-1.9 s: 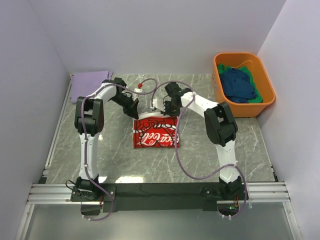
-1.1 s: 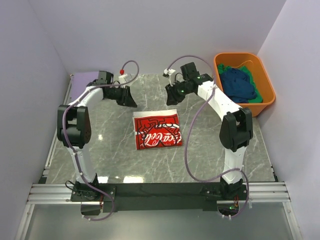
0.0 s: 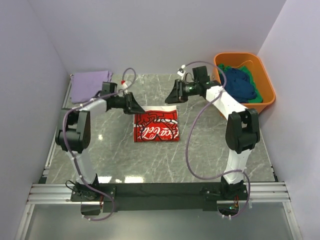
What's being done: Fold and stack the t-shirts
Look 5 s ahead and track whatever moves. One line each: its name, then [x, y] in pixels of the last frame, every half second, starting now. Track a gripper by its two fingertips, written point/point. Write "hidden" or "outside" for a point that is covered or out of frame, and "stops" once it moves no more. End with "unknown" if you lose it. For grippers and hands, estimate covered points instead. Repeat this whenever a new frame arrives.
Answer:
robot's left gripper: [144, 113]/[145, 112] [150, 123]/[150, 122] [149, 120]/[149, 120] [144, 130]/[145, 129] [148, 135]/[149, 134] [135, 130]/[137, 129] [102, 90]/[114, 89] [83, 92]/[98, 87] [87, 102]/[101, 97] [96, 116]/[108, 110] [114, 132]/[122, 122]
robot's right gripper: [165, 102]/[167, 103] [161, 119]/[162, 120] [163, 117]/[166, 118] [165, 132]/[167, 134] [161, 137]/[163, 138] [167, 134]/[170, 135] [151, 118]/[155, 111] [139, 141]/[141, 134] [136, 144]/[138, 138] [137, 139]/[137, 139] [138, 127]/[138, 127]

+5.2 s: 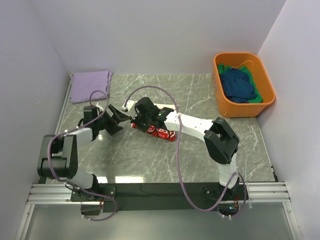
red and white Coca-Cola t-shirt: [154, 120] [153, 120] [150, 116] [144, 108] [121, 86] [109, 76] [106, 74] [103, 74] [100, 77] [96, 80] [94, 84]
robot's left gripper: [123, 128]/[130, 118] [133, 121]/[139, 110] [137, 117]/[138, 114] [131, 97]/[132, 96] [109, 76]/[110, 76] [102, 63]/[103, 62] [99, 61]/[100, 61] [96, 60]/[97, 60] [92, 60]/[93, 60] [85, 73]/[86, 73] [79, 80]/[81, 79]
robot's right gripper: [137, 128]/[137, 128] [134, 126]/[134, 126] [132, 124]/[132, 124] [139, 124]/[145, 117] [153, 126]/[160, 118] [154, 126]/[160, 119] [154, 125]/[160, 118] [154, 126]/[160, 119] [153, 125]/[159, 118] [153, 126]/[160, 120] [153, 127]/[159, 120]

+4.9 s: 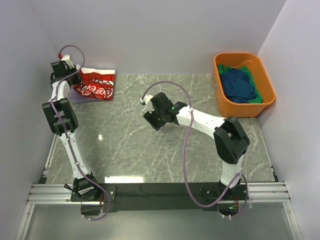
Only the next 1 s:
robot's left gripper: [80, 79]/[82, 78] [69, 81]/[77, 80] [72, 76]/[75, 76]

